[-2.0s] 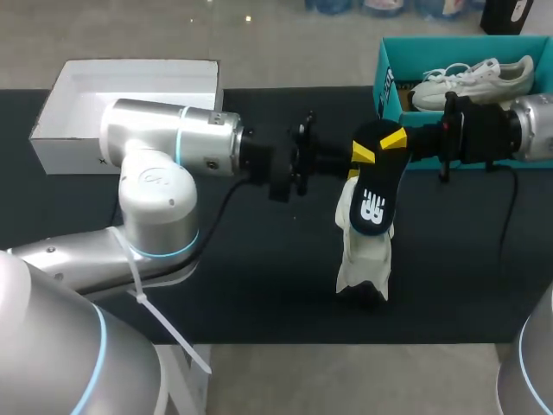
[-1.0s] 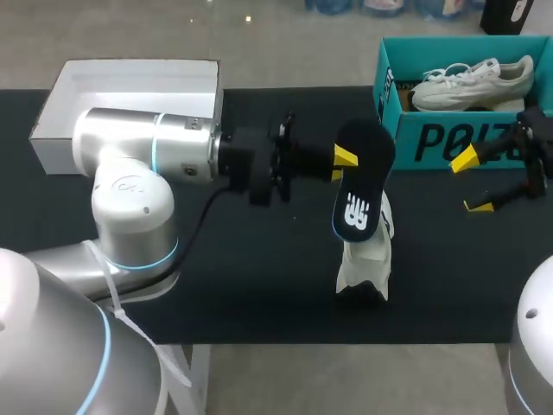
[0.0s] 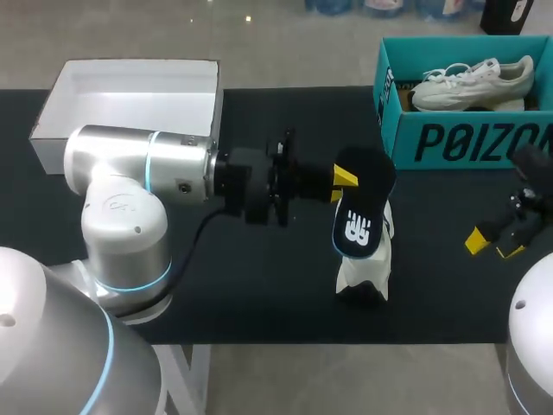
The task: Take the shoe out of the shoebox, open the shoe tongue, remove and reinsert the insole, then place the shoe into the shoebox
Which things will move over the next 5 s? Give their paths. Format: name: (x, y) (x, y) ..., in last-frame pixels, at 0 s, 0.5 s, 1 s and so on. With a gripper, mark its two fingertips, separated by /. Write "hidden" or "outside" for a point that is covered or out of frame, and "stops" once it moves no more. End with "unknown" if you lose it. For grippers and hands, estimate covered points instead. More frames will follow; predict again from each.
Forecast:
black insole with white logo: (363, 201) (361, 206) (361, 211) (361, 216) (359, 217) (359, 217) (359, 217) (359, 217) (351, 231) (349, 248) (350, 257)
robot's left gripper: (356, 186)/(355, 188) (354, 187)/(354, 189) (354, 195)/(353, 197) (355, 200)/(355, 203) (351, 202)/(351, 204) (353, 201)/(352, 204) (353, 201)/(352, 203) (353, 201)/(352, 203) (351, 220)/(350, 223) (350, 242)/(349, 245) (347, 248)/(346, 250)
robot's right gripper: (469, 251)/(497, 255) (515, 243)/(544, 241) (533, 217)/outside (509, 206)/(536, 202) (494, 171)/(520, 168) (488, 167)/(517, 167) stops

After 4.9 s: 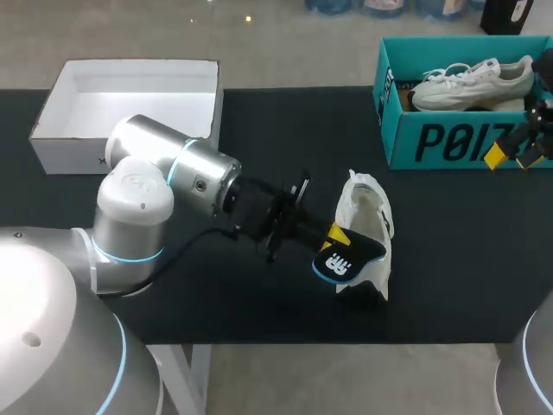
black insole with white logo: (349, 256) (353, 259) (353, 253) (359, 251) (365, 249) (369, 248) (370, 250) (366, 243) (370, 239) stops
robot's left gripper: (348, 247)/(347, 249) (352, 250)/(351, 252) (351, 243)/(350, 245) (362, 244)/(360, 246) (367, 236)/(365, 239) (370, 225)/(358, 239) (367, 242)/(360, 249) (361, 244)/(360, 245) (363, 238)/(362, 239) (368, 237)/(362, 243) (370, 247)/(366, 251)

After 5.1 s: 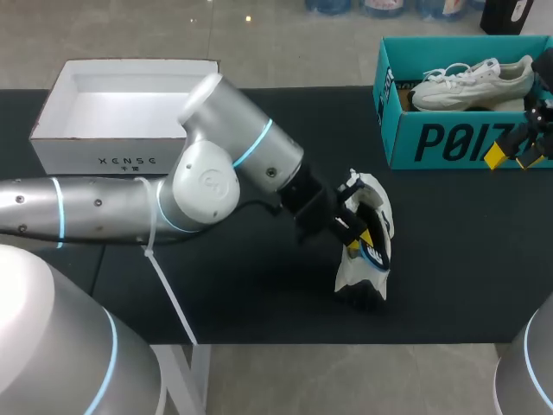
robot's left gripper: (370, 248)/(368, 249) (364, 238)/(362, 239) (369, 241)/(361, 248) (366, 238)/(357, 246) (363, 248)/(362, 249) (365, 246)/(363, 248) (369, 240)/(354, 250) (369, 226)/(326, 246) (374, 224)/(328, 238) (377, 238)/(345, 246) (362, 253)/(361, 253)

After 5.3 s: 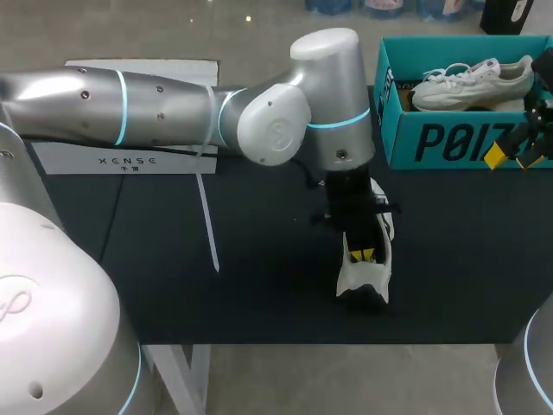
robot's left gripper: (363, 262)/(363, 262) (362, 258)/(362, 258) (366, 279)/(366, 279) (371, 266)/(371, 266) (365, 228)/(365, 228) (377, 239)/(355, 236) (387, 233)/(343, 229) (386, 193)/(345, 192) (368, 211)/(361, 211) (353, 212)/(353, 212) (356, 208)/(331, 215)

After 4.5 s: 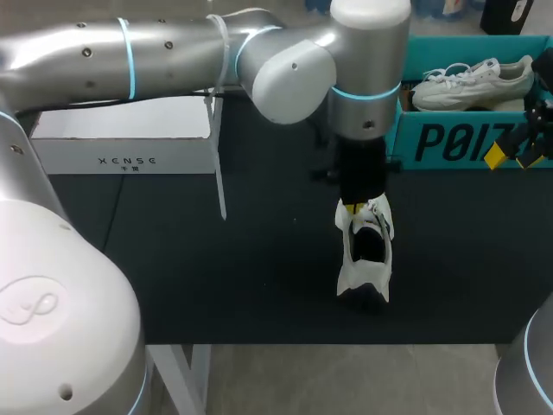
white sneaker with black logo: (365, 239) (365, 239) (365, 239) (365, 239) (365, 239) (365, 239) (365, 239) (364, 239) (349, 223) (308, 189) (280, 171)
robot's left gripper: (353, 212)/(353, 212) (356, 208)/(331, 215) (363, 212)/(327, 226) (355, 232)/(334, 258) (360, 244)/(358, 281) (369, 251)/(368, 286) (370, 261)/(369, 289) (370, 280)/(370, 283) (358, 271)/(358, 274) (304, 219)/(303, 221) (260, 195)/(259, 197)

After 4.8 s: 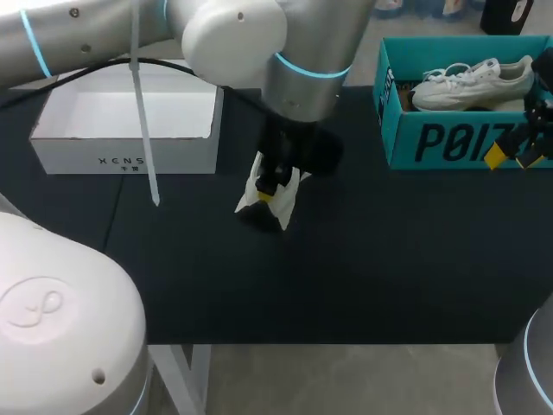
black insole with white logo: hidden hidden hidden hidden (115, 85) (101, 83) (93, 88) (97, 104) (100, 120) (98, 128) (97, 130)
white sneaker with black logo: (279, 171) (281, 170) (272, 162) (223, 126) (172, 100) (139, 90) (133, 96) (135, 111) (137, 123) stops
robot's left gripper: (268, 197)/(267, 200) (259, 195)/(257, 198) (252, 189)/(250, 191) (190, 132)/(187, 134) (105, 87)/(102, 88) (60, 70)/(56, 71) (61, 78)/(58, 79) (70, 97)/(67, 97) (72, 113)/(69, 113) (71, 121)/(68, 121) (95, 88)/(63, 94)

